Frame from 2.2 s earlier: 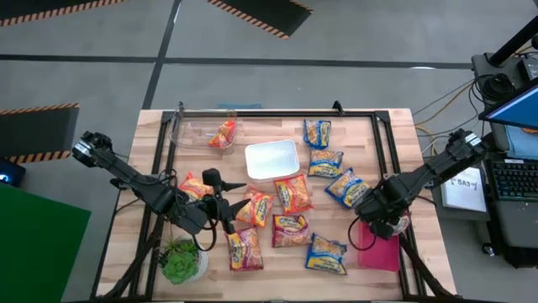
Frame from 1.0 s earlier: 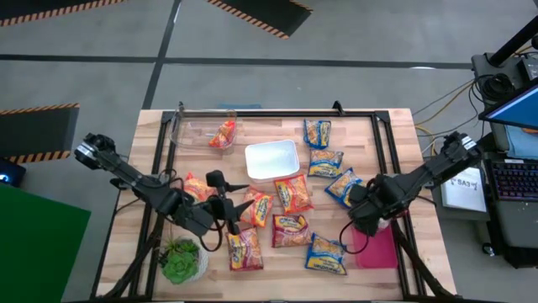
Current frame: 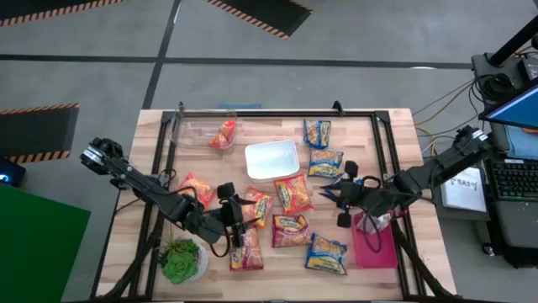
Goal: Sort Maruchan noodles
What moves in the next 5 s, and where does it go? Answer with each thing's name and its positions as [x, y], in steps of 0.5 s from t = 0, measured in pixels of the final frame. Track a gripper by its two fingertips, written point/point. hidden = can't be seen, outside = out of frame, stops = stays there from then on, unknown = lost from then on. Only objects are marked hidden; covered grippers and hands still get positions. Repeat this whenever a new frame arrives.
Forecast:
blue noodle packet: [325, 163] [325, 163] [325, 163] [325, 163] [325, 164] [325, 165] [325, 165] [325, 165] [324, 162] [313, 157] [290, 148]
robot's left gripper: [257, 203]/[260, 217] [257, 202]/[261, 216] [256, 203]/[259, 217] [256, 199]/[258, 213] [252, 187]/[255, 200] [245, 176]/[250, 188] [244, 176]/[249, 187] [243, 176]/[248, 187] [243, 176]/[248, 188] [242, 175]/[247, 187] [241, 164]/[246, 175]
robot's right gripper: [319, 192]/[319, 189] [313, 190]/[314, 187] [308, 185]/[311, 180] [316, 172]/[323, 166] [321, 174]/[325, 165] [321, 175]/[324, 165] [323, 181]/[327, 172] [323, 174]/[323, 174] [325, 168]/[325, 168] [318, 155]/[318, 155] [292, 140]/[292, 140]

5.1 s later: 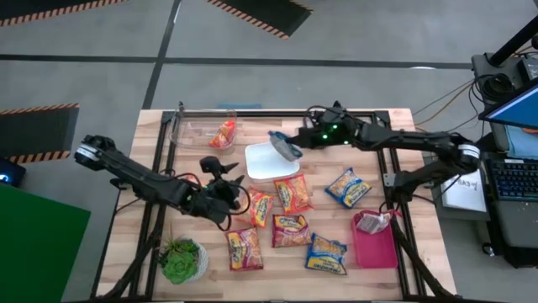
blue noodle packet: [285, 146] [274, 153] [264, 158] [260, 159] stops
robot's left gripper: [238, 163]/[243, 173] [216, 155]/[224, 166] [213, 153]/[221, 164] [213, 153]/[222, 164] [219, 162]/[226, 174] [231, 176]/[234, 185] [241, 178]/[241, 178] [246, 178]/[247, 178] [251, 175]/[251, 175] [241, 175]/[241, 175] [244, 171]/[244, 171]
robot's right gripper: [287, 141]/[287, 141] [267, 153]/[267, 153] [262, 151]/[262, 151] [256, 154]/[259, 154] [257, 153]/[262, 151] [276, 156]/[277, 155] [278, 160]/[278, 160] [276, 161]/[276, 161] [270, 162]/[270, 162] stops

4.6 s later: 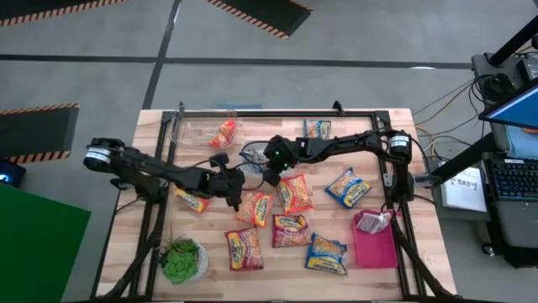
orange noodle packet: [255, 207] [255, 207] [255, 207] [255, 207] [255, 207] [255, 207] [255, 207] [255, 207] [256, 207] [252, 202] [237, 180]
robot's left gripper: [239, 174]/[239, 174] [246, 172]/[246, 172] [249, 174]/[249, 174] [248, 175]/[248, 175] [254, 192]/[254, 192] [256, 205]/[257, 207] [255, 215]/[256, 227] [258, 214]/[259, 225] [259, 215]/[260, 224] [256, 214]/[256, 214] [242, 178]/[242, 178]
robot's right gripper: [267, 165]/[267, 165] [266, 165]/[266, 165] [257, 168]/[257, 168] [272, 161]/[272, 161] [299, 163]/[299, 163] [304, 171]/[304, 171] stops

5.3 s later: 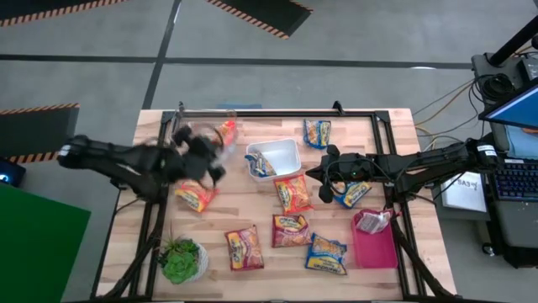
orange noodle packet: [220, 151] [190, 124] [190, 127] [190, 131] [194, 133] [198, 134] stops
robot's left gripper: [220, 140]/[220, 140] [192, 114]/[192, 114] [193, 118]/[193, 118] [186, 121]/[187, 122] [182, 116]/[183, 117] [183, 107]/[184, 108] [218, 131]/[219, 132] [251, 192]/[251, 194] [256, 207]/[256, 209] stops
robot's right gripper: [306, 173]/[306, 173] [306, 173]/[306, 173] [306, 173]/[306, 173] [306, 174]/[306, 174] [306, 174]/[306, 174] [306, 174]/[306, 174] [306, 174]/[306, 174] [318, 191]/[318, 191] [333, 186]/[333, 186] [339, 199]/[346, 191] [339, 198]/[346, 189]

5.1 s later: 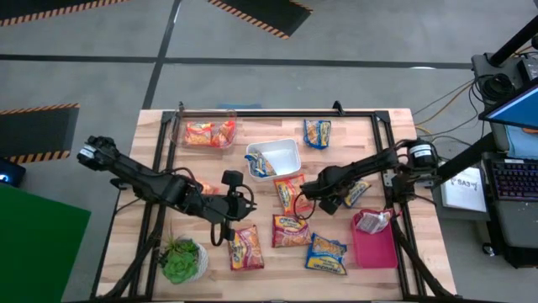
blue noodle packet: [349, 189] [336, 178] [322, 168] [305, 163] [284, 160] [270, 159] stops
robot's left gripper: [256, 204]/[256, 206] [256, 201]/[256, 203] [256, 197]/[255, 199] [252, 181]/[253, 183] [237, 171]/[237, 172] [234, 170]/[234, 170] [235, 170]/[235, 170] [235, 169]/[235, 170] [236, 169]/[236, 169] [240, 171]/[240, 171] [240, 170]/[240, 170]
robot's right gripper: [340, 196]/[345, 190] [342, 192]/[342, 191] [332, 172]/[332, 172] [297, 151]/[297, 150] [276, 148]/[276, 148] [267, 153]/[268, 153] [268, 154]/[273, 152] [292, 160]/[298, 156] [306, 189]/[313, 184] [300, 190]/[306, 186] [299, 190]/[305, 186]

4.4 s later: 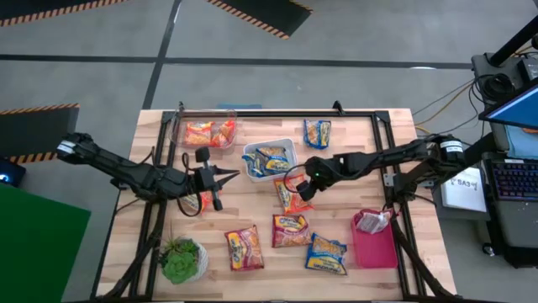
orange noodle packet: [293, 194] [293, 194] [293, 194] [285, 198] [283, 199] [282, 201] [281, 202] [282, 202] [285, 198] [275, 182] [232, 139]
robot's left gripper: [240, 171]/[240, 171] [240, 170]/[240, 171] [241, 170]/[241, 170] [246, 171]/[246, 171] [251, 176]/[251, 176] [265, 185]/[268, 196] [277, 190]/[280, 205] [280, 193]/[282, 203] [281, 196]/[281, 197] [270, 181]/[270, 181] [219, 126]/[219, 126]
robot's right gripper: [300, 191]/[306, 187] [299, 189]/[305, 185] [300, 191]/[305, 187] [288, 197]/[293, 193] [287, 192]/[287, 192] [285, 194]/[285, 194] [284, 202]/[284, 202] [283, 202]/[283, 202] [285, 201]/[285, 198] [303, 184]/[304, 173] [313, 175]/[315, 164]

